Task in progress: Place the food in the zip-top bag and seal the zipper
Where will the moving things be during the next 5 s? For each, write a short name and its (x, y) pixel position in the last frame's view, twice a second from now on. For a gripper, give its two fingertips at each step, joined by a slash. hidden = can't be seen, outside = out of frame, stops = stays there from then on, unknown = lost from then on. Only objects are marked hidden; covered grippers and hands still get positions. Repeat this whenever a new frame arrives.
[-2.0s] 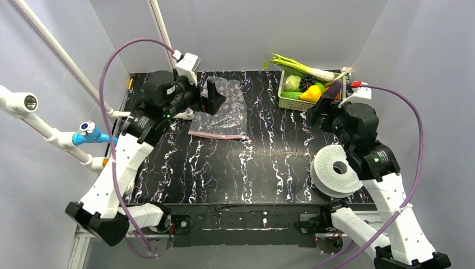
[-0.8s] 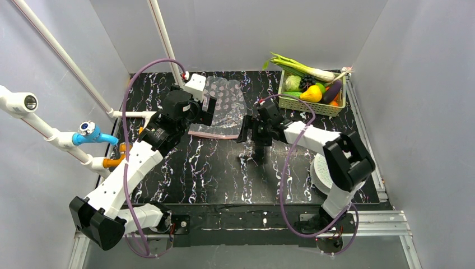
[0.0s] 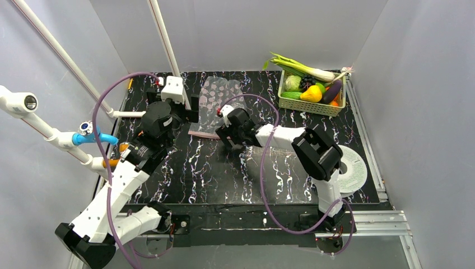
clear zip-top bag with pink zipper: (220, 109) (226, 111) (242, 117) (245, 105) (250, 102) (248, 104) (246, 106) (244, 108) (239, 111) (215, 112) (210, 140)
robot's left gripper: (166, 95)/(193, 100) (168, 95)/(195, 101) (183, 102)/(208, 108) (196, 104)/(219, 109) (203, 110)/(223, 111) (209, 113)/(225, 108) (218, 116)/(228, 112) (223, 117)/(229, 115) (221, 112)/(221, 112) (191, 109)/(191, 109) (225, 140)/(225, 140)
robot's right gripper: (226, 142)/(240, 131) (236, 137)/(236, 136) (243, 146)/(243, 146) (252, 126)/(252, 126) (253, 120)/(253, 120) (252, 122)/(252, 122) (250, 123)/(250, 123) (246, 126)/(246, 126) (249, 125)/(253, 125) (247, 129)/(258, 128) (254, 135)/(266, 137)

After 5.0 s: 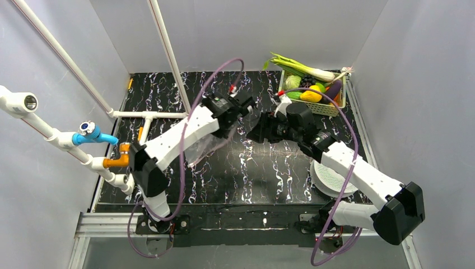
clear zip-top bag with pink zipper: (210, 140) (221, 141) (222, 140) (223, 136) (225, 130) (220, 133) (210, 142) stops
robot's left gripper: (213, 133)/(213, 133) (233, 134)/(233, 134) (237, 136)/(237, 136) (232, 133)/(235, 134) (232, 132)/(237, 135) (234, 134)/(235, 135) (221, 140)/(221, 140) (224, 137)/(224, 137) (223, 142)/(223, 142) (224, 138)/(224, 138) (224, 137)/(224, 137)
robot's right gripper: (247, 135)/(260, 134) (252, 136)/(263, 140) (236, 139)/(245, 142) (238, 140)/(238, 140) (239, 136)/(239, 136) (238, 136)/(238, 136) (235, 144)/(235, 144) (236, 146)/(238, 147) (262, 124)/(270, 127) (302, 97)/(316, 110) (312, 85)/(326, 99)

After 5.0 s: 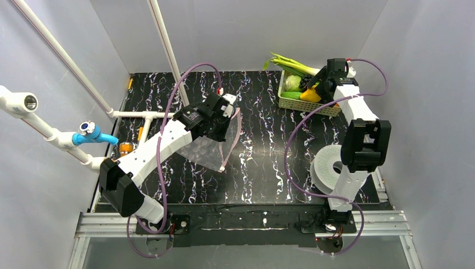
yellow pear: (312, 94) (312, 94) (309, 96) (298, 102) (267, 118) (238, 132) (238, 132) (205, 143) (199, 144) stops
robot's right gripper: (311, 87)/(325, 101) (308, 90)/(321, 103) (307, 90)/(316, 99) (285, 106)/(296, 112) (249, 132)/(259, 130) (237, 136)/(245, 133) (239, 131)/(249, 129) (236, 134)/(247, 132) (238, 132)/(251, 129) (251, 120)/(266, 118) (304, 102)/(322, 113)

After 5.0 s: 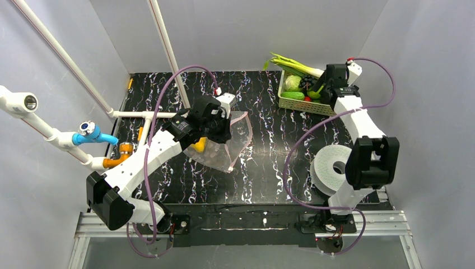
purple eggplant: hidden hidden hidden hidden (326, 93) (300, 111) (267, 128) (267, 141) (257, 142) (247, 140) (239, 133)
robot's right gripper: (320, 89)/(337, 101) (321, 92)/(336, 102) (322, 93)/(333, 100) (323, 94)/(332, 100) (323, 94)/(332, 101) (282, 120)/(292, 123) (266, 147)/(274, 145) (271, 161)/(279, 158) (261, 161)/(269, 159) (244, 144)/(253, 144) (237, 136)/(246, 137)

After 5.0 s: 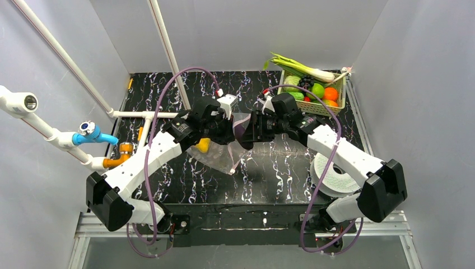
purple eggplant: (239, 133) (233, 133) (215, 149) (211, 151) (212, 150) (208, 150) stops
bunch of dark grapes: (307, 82) (307, 82) (307, 82) (307, 82) (307, 82) (307, 82) (307, 82) (307, 82) (307, 82) (307, 80) (293, 105)
robot's left gripper: (235, 138)/(235, 138) (236, 138)/(236, 138) (235, 138)/(235, 138) (224, 130)/(224, 130) (229, 138)/(229, 138) stops
robot's right gripper: (240, 139)/(249, 140) (235, 136)/(246, 137) (235, 134)/(248, 135) (252, 126)/(265, 124) (278, 114)/(292, 118) (295, 100)/(311, 108) (300, 80)/(313, 88) (302, 81)/(311, 90) (304, 84)/(305, 85) (307, 78)/(307, 78) (304, 91)/(305, 91)

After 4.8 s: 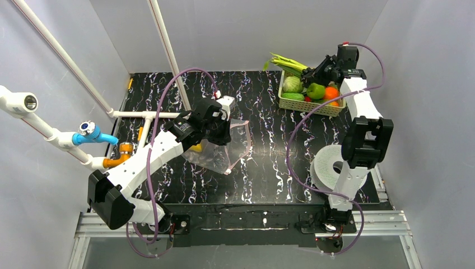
bunch of dark grapes: (307, 77) (280, 132) (258, 139) (243, 140) (239, 137) (233, 143) (223, 153) stops
robot's right gripper: (307, 76)/(307, 77) (303, 96)/(303, 96) (278, 129)/(278, 129) (258, 143)/(258, 143) (245, 137)/(245, 137) (242, 132)/(243, 132) (238, 132)/(244, 132) (243, 128)/(250, 128) (272, 111)/(285, 113) (297, 91)/(313, 99) (295, 91)/(309, 98)

